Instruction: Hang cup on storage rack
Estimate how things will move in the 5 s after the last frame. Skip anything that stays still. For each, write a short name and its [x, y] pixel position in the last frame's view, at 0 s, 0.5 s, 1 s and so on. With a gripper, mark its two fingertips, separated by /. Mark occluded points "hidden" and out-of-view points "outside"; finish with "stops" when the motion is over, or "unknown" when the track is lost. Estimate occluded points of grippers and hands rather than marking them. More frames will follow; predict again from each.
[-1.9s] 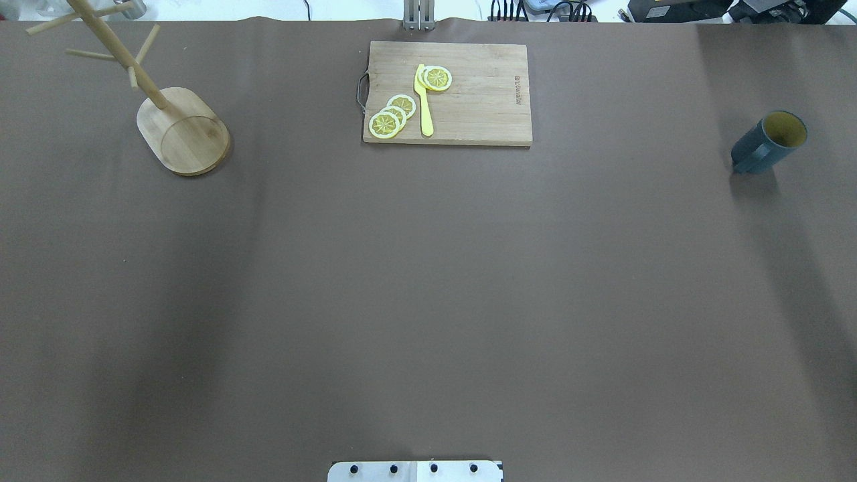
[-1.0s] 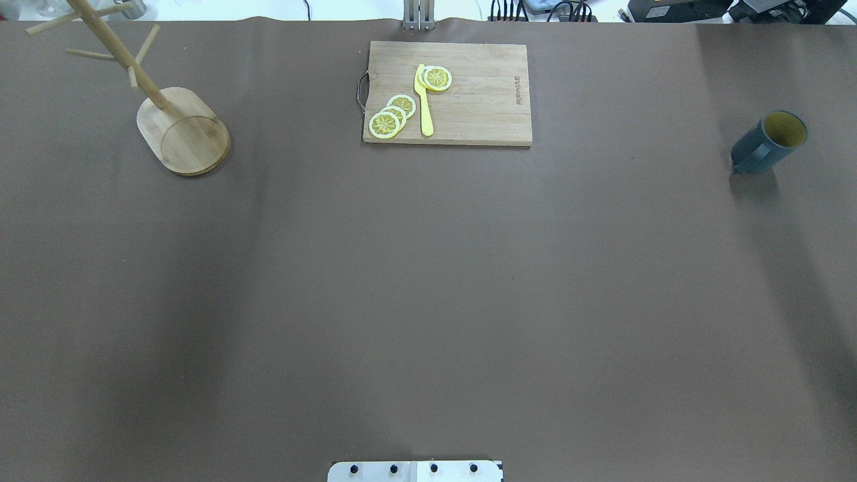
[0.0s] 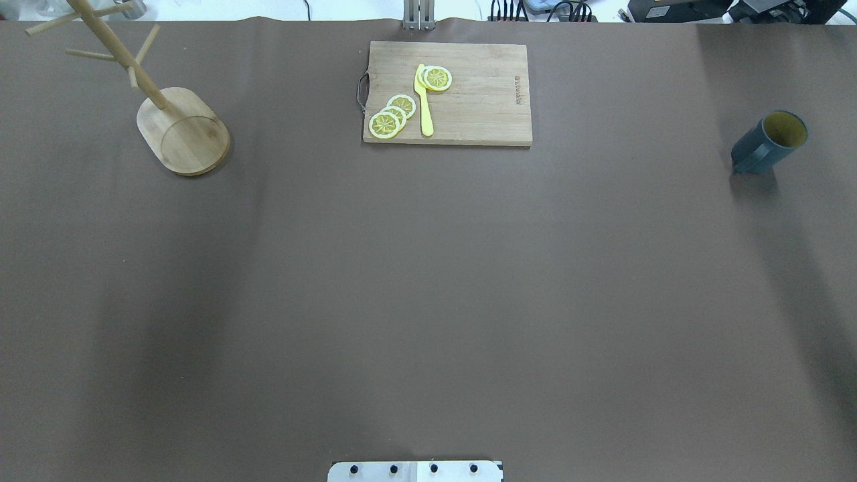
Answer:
blue mug with yellow interior: [769, 142] [769, 142] [769, 142] [769, 142] [769, 142] [769, 142] [769, 142] [769, 142] [770, 139] [766, 123] [722, 125]
robot's right gripper: outside outside [819, 157]/outside [780, 141]/[817, 114] [775, 152]/[801, 123] [762, 163]/[779, 139] [768, 164]/[781, 139] [773, 162]/[783, 144] [776, 151]/[776, 150] [774, 130]/[775, 129] [723, 121]/[724, 120]

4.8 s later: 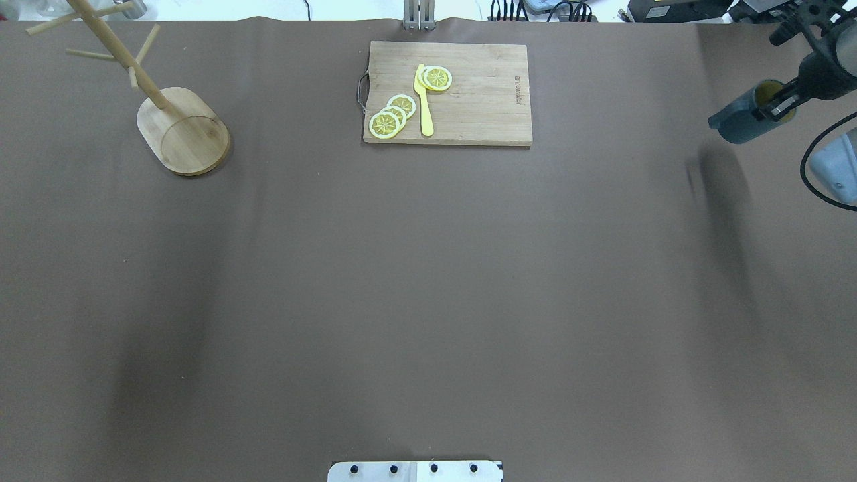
blue mug with yellow interior: [754, 111] [672, 147] [593, 186] [519, 230] hidden hidden hidden hidden [407, 237] stops
robot's right gripper: [751, 118]/[752, 117] [674, 140]/[676, 139] [573, 180]/[574, 179] [493, 228]/[495, 228] [424, 248]/[426, 248] [391, 248]/[392, 248] [388, 239]/[389, 239] [374, 227]/[395, 229] [369, 184]/[422, 190] [458, 143]/[513, 142] [574, 109]/[627, 100]

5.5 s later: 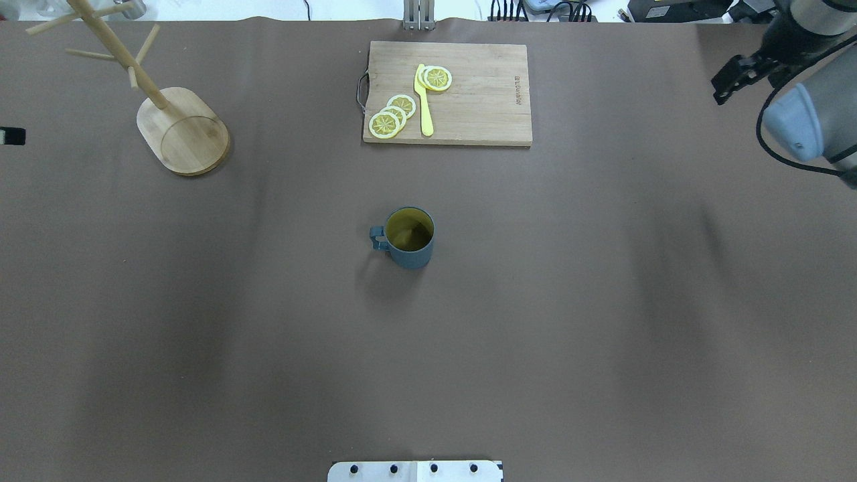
robot's left gripper: outside/[23, 137] [83, 136]/[124, 150] [174, 175]/[218, 189] [257, 211]/[301, 226] [316, 234]/[360, 251] [337, 239]/[376, 255] [352, 241]/[377, 251] [359, 240]/[382, 249] [369, 239]/[382, 244] [373, 239]/[380, 242] [378, 237]/[380, 238]
robot's right gripper: [717, 103]/[767, 87] outside outside outside stops

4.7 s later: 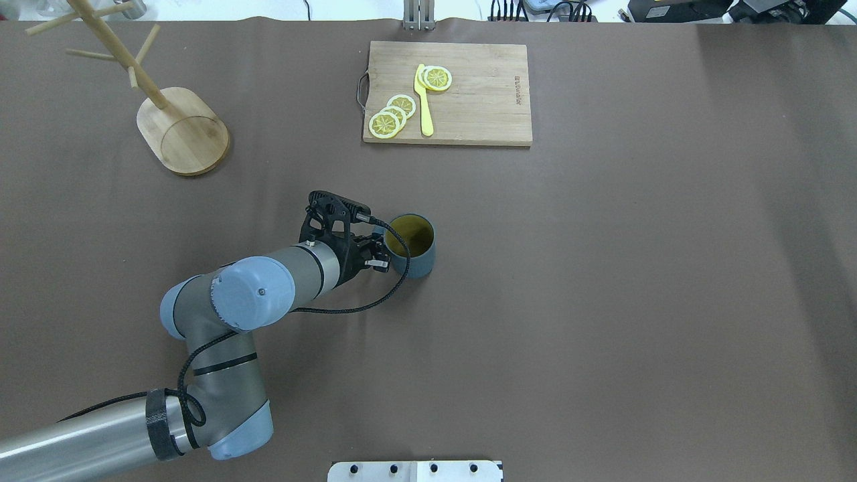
blue mug with yellow interior: [407, 245] [409, 236] [391, 186] [347, 134] [282, 81] [249, 44] [230, 18] [187, 5] [152, 0] [142, 2] [137, 9]
robot's left gripper: [375, 239]/[380, 241] [379, 234]/[382, 234] [367, 198]/[369, 198] [321, 152]/[323, 151] [253, 108]/[255, 107] [246, 80]/[247, 77] [239, 64]/[239, 61] [201, 33]/[200, 30] [179, 20]/[178, 17] [170, 32]/[169, 29] [162, 45]/[161, 42]

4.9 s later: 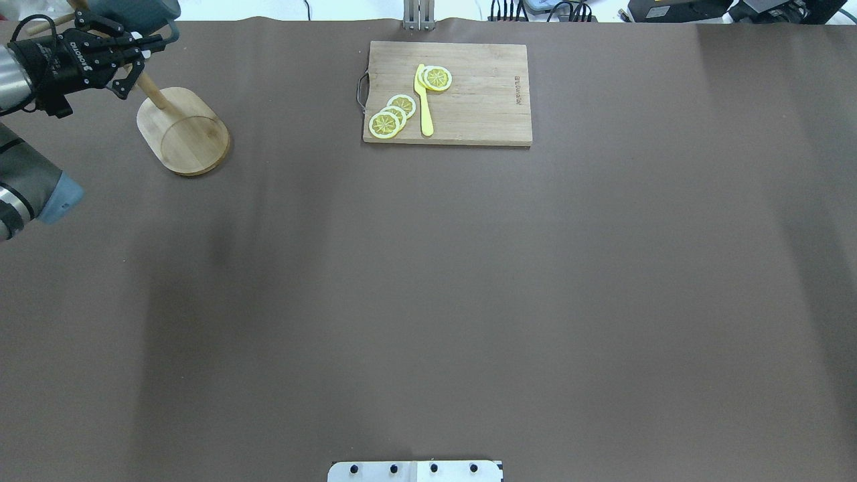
blue mug with yellow interior: [137, 8] [139, 14] [140, 17] [139, 19] [136, 20] stops
robot's left gripper: [163, 44]/[161, 41] [167, 52]/[165, 49] [169, 55]/[168, 52] [166, 57]/[165, 54] [165, 57]/[164, 54] [162, 57]/[160, 55] [159, 59]/[157, 57] [163, 69]/[153, 50] [163, 88]/[136, 35] [154, 100]/[126, 39] [133, 125]/[105, 61]

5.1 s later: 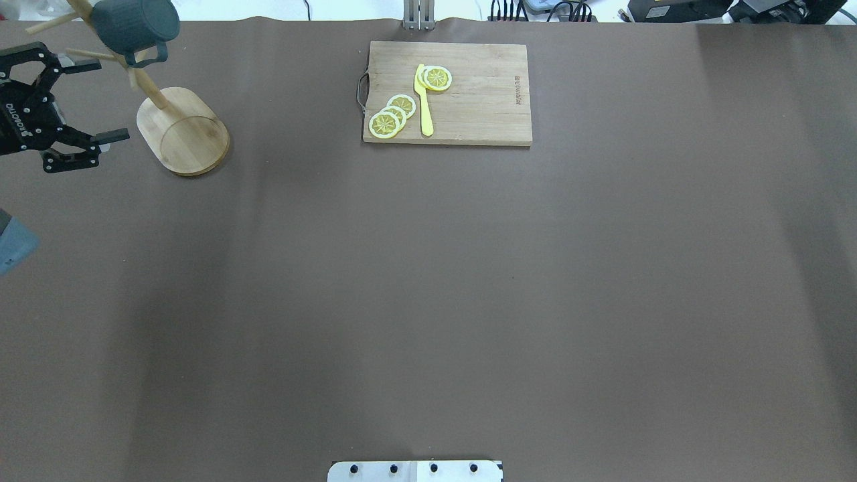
robot's left gripper: [128, 132]/[101, 70] [90, 165]/[71, 127] [57, 164]/[58, 160] outside/[15, 168] outside outside outside outside outside outside outside

